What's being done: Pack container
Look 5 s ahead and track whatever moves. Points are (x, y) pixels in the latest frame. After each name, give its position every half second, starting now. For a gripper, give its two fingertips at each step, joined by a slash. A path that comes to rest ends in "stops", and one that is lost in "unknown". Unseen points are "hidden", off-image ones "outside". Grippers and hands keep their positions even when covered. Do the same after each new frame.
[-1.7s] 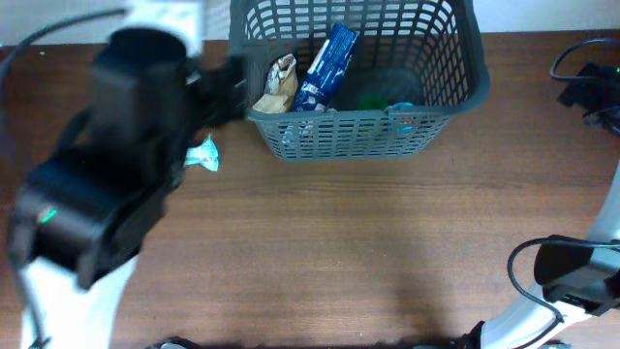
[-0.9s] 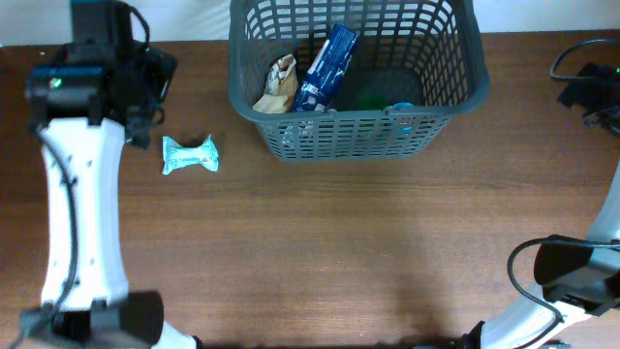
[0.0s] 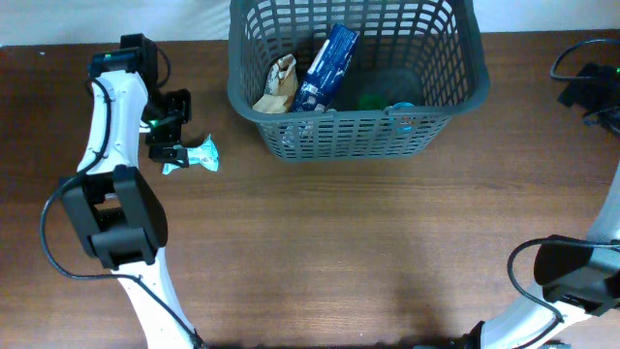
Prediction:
teal packet: (191, 155) (191, 155) (191, 155) (190, 157) (139, 71) hidden hidden hidden hidden (279, 70) (278, 69)
robot's left gripper: (188, 161)/(191, 120) (187, 175)/(193, 138) (190, 182)/(196, 146) (199, 162)/(199, 161) (154, 105)/(155, 103) outside outside (298, 45)/(300, 45) (283, 59)/(312, 57) (268, 45)/(317, 40) (159, 35)/(235, 29)

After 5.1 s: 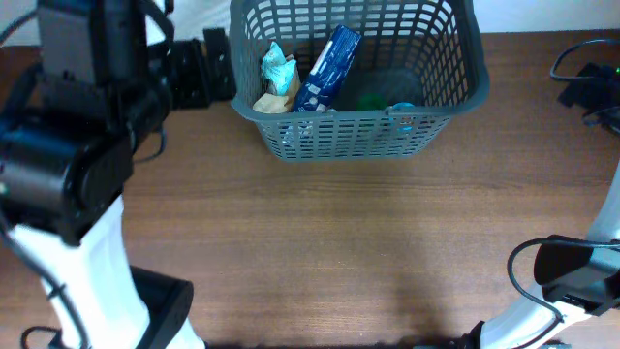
robot's left gripper: (152, 56)/(229, 50) (71, 177)/(159, 172) (83, 307)/(157, 302) (87, 319)/(160, 317) (121, 243)/(193, 252) (148, 236)/(211, 247) (178, 234)/(232, 250) (187, 236)/(237, 252) stops

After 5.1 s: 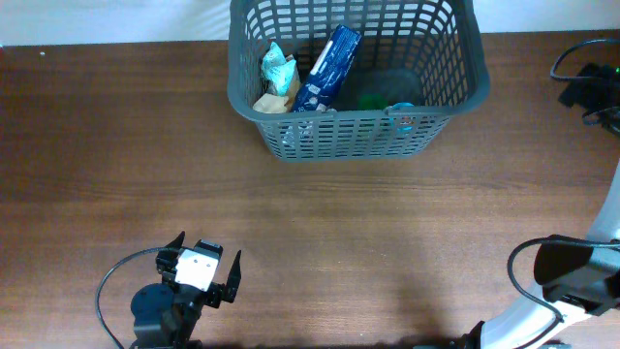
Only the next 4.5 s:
robot's right gripper: (577, 107)/outside (578, 104)/outside (606, 52)/outside (533, 100)/(599, 118) (466, 174)/(527, 168) (438, 209)/(492, 197) (419, 221)/(469, 205) stops

